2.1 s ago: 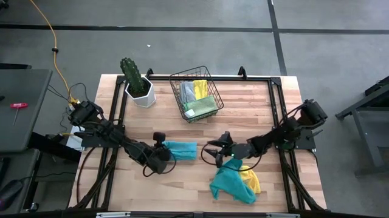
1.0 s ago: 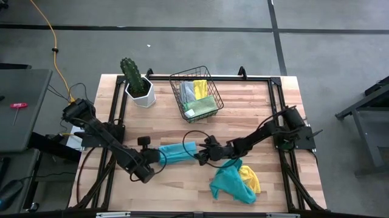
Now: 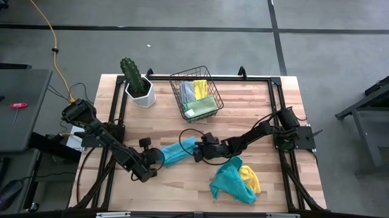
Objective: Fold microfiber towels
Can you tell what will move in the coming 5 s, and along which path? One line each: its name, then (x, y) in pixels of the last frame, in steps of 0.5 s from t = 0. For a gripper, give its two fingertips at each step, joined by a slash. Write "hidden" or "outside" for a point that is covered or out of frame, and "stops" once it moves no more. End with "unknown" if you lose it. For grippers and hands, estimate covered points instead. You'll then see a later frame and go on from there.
light blue towel: (177, 151) (186, 149) (197, 146) (197, 146) (196, 145) (196, 145) (199, 147) (200, 149) stops
robot's left gripper: (159, 155)/(159, 155) (160, 155)/(160, 155) (177, 155)/(177, 155) (182, 151)/(182, 151) (182, 151)/(182, 151) (183, 153)/(183, 153) (185, 156)/(185, 156) (185, 158)/(185, 158) (185, 158)/(185, 158) (185, 158)/(185, 158) (186, 155)/(186, 155)
robot's right gripper: (193, 149)/(196, 147) (204, 146)/(204, 146) (213, 144)/(213, 144) (211, 145)/(211, 145) (206, 144)/(206, 144) (212, 138)/(212, 138) (218, 143)/(218, 143) (219, 147)/(220, 146) (218, 143)/(224, 137) (213, 148)/(219, 143) (217, 145)/(220, 142)

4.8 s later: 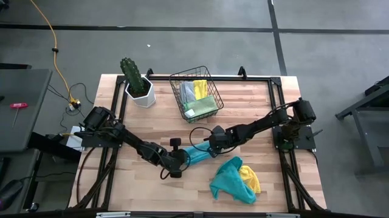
light blue towel: (198, 152) (199, 151) (200, 140) (201, 129) (205, 116) (204, 104) (202, 100) (202, 96) stops
robot's left gripper: (186, 158)/(186, 158) (184, 159)/(184, 159) (162, 162)/(162, 162) (153, 157)/(153, 157) (153, 157)/(153, 157) (153, 158)/(153, 158) (153, 158)/(153, 158) (154, 160)/(154, 160) (154, 159)/(154, 159) (154, 160)/(154, 160) (158, 159)/(158, 159)
robot's right gripper: (214, 147)/(220, 142) (219, 144)/(220, 144) (218, 148)/(218, 148) (209, 121)/(209, 121) (202, 98)/(202, 98) (196, 84)/(196, 84) (200, 83)/(200, 83) (202, 82)/(199, 78) (196, 78)/(194, 70) (230, 109)/(233, 101) (232, 150)/(234, 142)

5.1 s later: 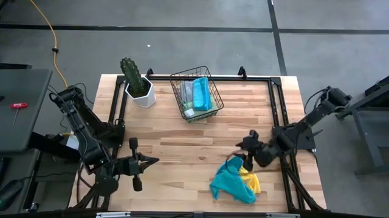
teal towel: (231, 182) (231, 182) (226, 178) (219, 171) (194, 157) (189, 157) (187, 157) (186, 157) (186, 157) (186, 147) (186, 134)
robot's left gripper: (159, 159)/(159, 159) (160, 159)/(160, 159) (160, 160)/(160, 160) (160, 160)/(160, 160) (159, 164)/(159, 164) (167, 156)/(167, 158) (171, 167)/(170, 176) (171, 166)/(171, 173) (164, 165)/(164, 165) (159, 149)/(159, 149) (153, 122)/(153, 122)
robot's right gripper: (233, 153)/(235, 145) (234, 161)/(236, 152) (237, 164)/(239, 157) (220, 150)/(220, 150) (186, 151)/(186, 151) (198, 165)/(198, 165) (197, 158)/(197, 158) (197, 158)/(197, 158) (198, 158)/(198, 158) (207, 149)/(207, 149) (215, 121)/(215, 121)

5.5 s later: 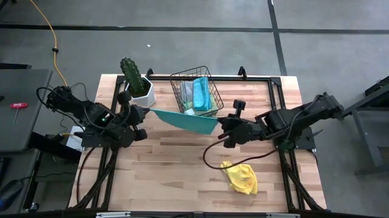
teal towel: (187, 122) (185, 136) (185, 146) (186, 154) (187, 155) (187, 150) (187, 147) (187, 146) (187, 144) stops
robot's left gripper: (149, 109)/(149, 109) (150, 127)/(150, 127) (152, 156)/(152, 156) (156, 176)/(156, 176) (156, 171)/(156, 171) (158, 148)/(158, 148) (161, 138)/(161, 138) (161, 135)/(161, 135) (161, 133)/(161, 133) (159, 128)/(159, 128) (159, 129)/(159, 129)
robot's right gripper: (218, 120)/(218, 120) (217, 133)/(217, 133) (217, 160)/(217, 160) (218, 178)/(218, 178) (214, 175)/(214, 175) (212, 154)/(212, 154) (213, 147)/(213, 147) (213, 141)/(213, 141) (214, 137)/(214, 137) stops

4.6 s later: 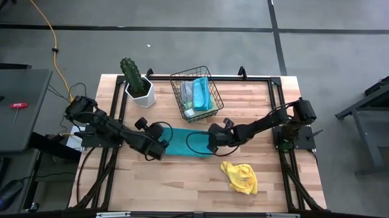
teal towel: (187, 142) (187, 143) (187, 143) (186, 142) (186, 142) (186, 142) (185, 142) (182, 144) (181, 145) stops
robot's left gripper: (158, 127)/(158, 127) (159, 129)/(159, 129) (159, 127)/(159, 128) (154, 123)/(156, 126) (152, 130)/(154, 135) (158, 152)/(157, 158) (159, 149)/(158, 155) (155, 154)/(155, 160) (156, 156)/(155, 162) stops
robot's right gripper: (213, 133)/(213, 133) (213, 134)/(213, 134) (212, 134)/(212, 134) (211, 135)/(213, 132) (209, 144)/(211, 137) (210, 155)/(211, 147) (210, 155)/(211, 147) (207, 163)/(207, 155) (205, 163)/(204, 155) (207, 165)/(207, 157) (208, 161)/(208, 159)

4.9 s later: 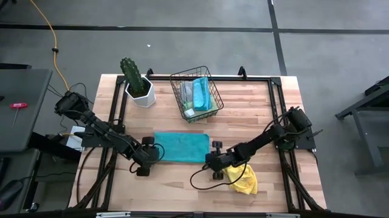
teal towel: (181, 147) (180, 150) (179, 153) (177, 149) (178, 148) (180, 159) (180, 161) (180, 158) (180, 154) stops
robot's left gripper: (155, 157)/(154, 163) (152, 165)/(152, 165) (155, 164)/(155, 164) (152, 155)/(152, 155) (151, 152)/(151, 152) (152, 171)/(152, 171) (154, 175)/(154, 175) (154, 159)/(154, 159) (156, 153)/(156, 154) (157, 147)/(159, 151) (155, 144)/(157, 150)
robot's right gripper: (208, 162)/(208, 159) (210, 164)/(210, 164) (207, 159)/(207, 159) (204, 147)/(204, 147) (205, 146)/(205, 146) (210, 164)/(210, 164) (209, 164)/(209, 164) (207, 152)/(207, 152) (208, 150)/(208, 150) (208, 149)/(208, 149) (209, 143)/(211, 139)

